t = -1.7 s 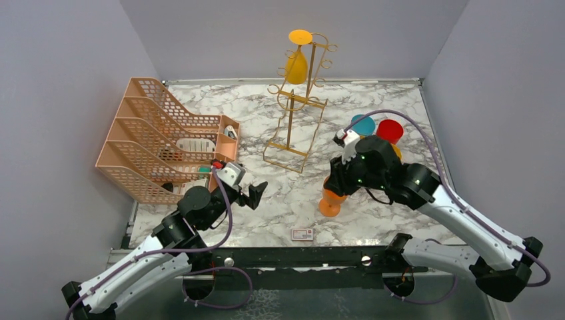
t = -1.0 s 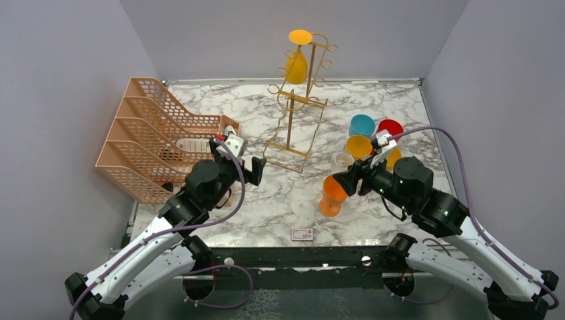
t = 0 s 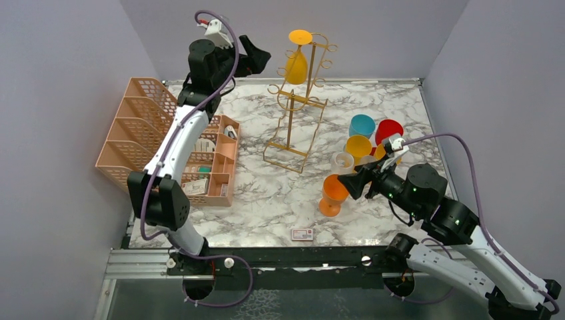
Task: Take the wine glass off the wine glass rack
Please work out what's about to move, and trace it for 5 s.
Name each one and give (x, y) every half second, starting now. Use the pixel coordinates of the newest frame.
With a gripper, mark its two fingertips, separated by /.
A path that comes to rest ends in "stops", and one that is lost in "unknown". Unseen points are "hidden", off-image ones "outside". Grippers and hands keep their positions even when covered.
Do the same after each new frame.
yellow wine glass: (298, 60) (298, 60) (298, 60) (298, 59) (297, 56) (297, 54) (295, 52) (293, 51) (292, 50) (290, 46) (286, 45)
robot's left gripper: (248, 56)/(268, 53) (269, 47)/(282, 40) (277, 35)/(287, 27) (287, 43)/(294, 36) (287, 40)/(291, 35) (287, 34)/(288, 33) (286, 32)/(286, 32) (286, 32)/(286, 32) (283, 30)/(283, 30) (280, 26)/(280, 26) (277, 25)/(277, 25)
robot's right gripper: (339, 175)/(354, 166) (340, 178)/(355, 169) (337, 180)/(351, 171) (337, 182)/(351, 173) (336, 183)/(350, 174) (336, 183)/(350, 174) stops

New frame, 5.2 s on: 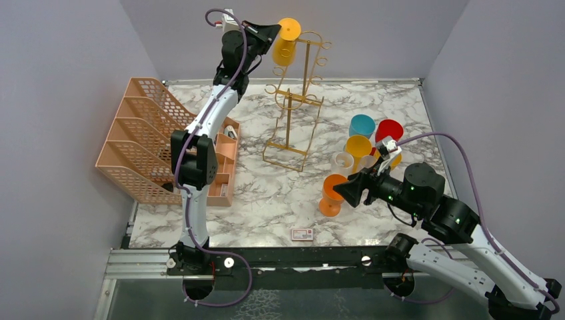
yellow wine glass: (285, 45) (277, 46) (260, 56) (260, 100) (261, 143) (267, 168) (277, 179) (287, 191) (290, 194) (289, 191) (286, 183)
robot's left gripper: (275, 25)/(275, 25) (270, 27)/(270, 27) (246, 28)/(246, 28) (232, 82)/(232, 82) (246, 146)/(246, 146) (259, 174)/(259, 174) (280, 188)/(280, 188) (285, 189)/(286, 193) (282, 201)/(284, 206) (288, 209)/(288, 210) (283, 214)/(283, 214)
robot's right gripper: (334, 186)/(347, 177) (333, 186)/(347, 177) (334, 188)/(347, 178) (332, 191)/(343, 182) (326, 197)/(333, 188) (303, 204)/(307, 198) (294, 200)/(297, 194) (297, 199)/(297, 199) (296, 199)/(296, 199) (295, 200)/(295, 200) (306, 193)/(309, 186)

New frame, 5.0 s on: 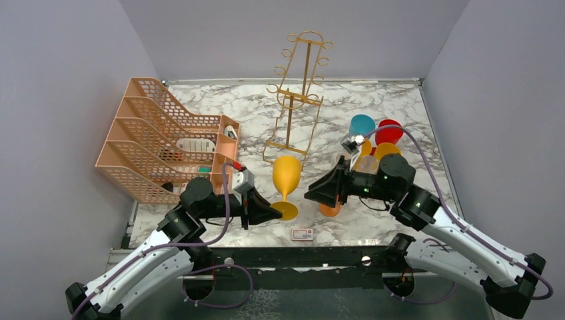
yellow wine glass: (286, 183) (288, 193) (290, 202) (291, 209) (293, 215) (295, 217) (303, 221) (326, 231) (350, 230) (364, 209) (365, 203)
robot's left gripper: (283, 213)/(283, 214) (278, 230)/(278, 230) (277, 237)/(276, 237) (276, 240)/(276, 240) (275, 244)/(275, 244) (275, 242)/(275, 244) (279, 228)/(271, 256) (277, 215)/(273, 248) (277, 214)/(274, 247) stops
robot's right gripper: (305, 194)/(309, 187) (322, 177)/(333, 169) (300, 186)/(312, 172) (295, 198)/(300, 189) (296, 206)/(297, 200) (301, 209)/(301, 208) (309, 217)/(309, 217) (326, 233)/(326, 233) (344, 228)/(344, 228) (359, 200)/(359, 200) (358, 197)/(359, 197)

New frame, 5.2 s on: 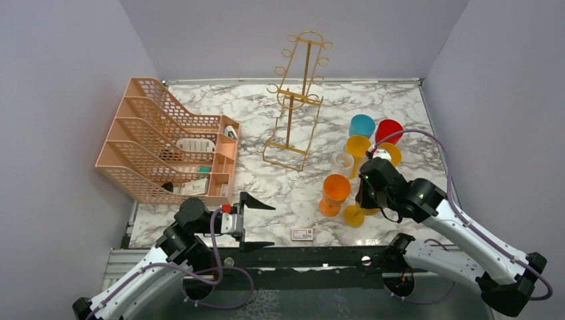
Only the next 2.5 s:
robot's left gripper: (276, 210)/(275, 243) (276, 210)/(275, 243) (274, 201)/(279, 230) (263, 163)/(280, 188) (229, 141)/(258, 150) (192, 112)/(225, 113)
robot's right gripper: (357, 197)/(359, 197) (356, 196)/(360, 196) (349, 185)/(356, 185) (351, 153)/(372, 147) (346, 135)/(377, 130) (380, 97)/(412, 95)

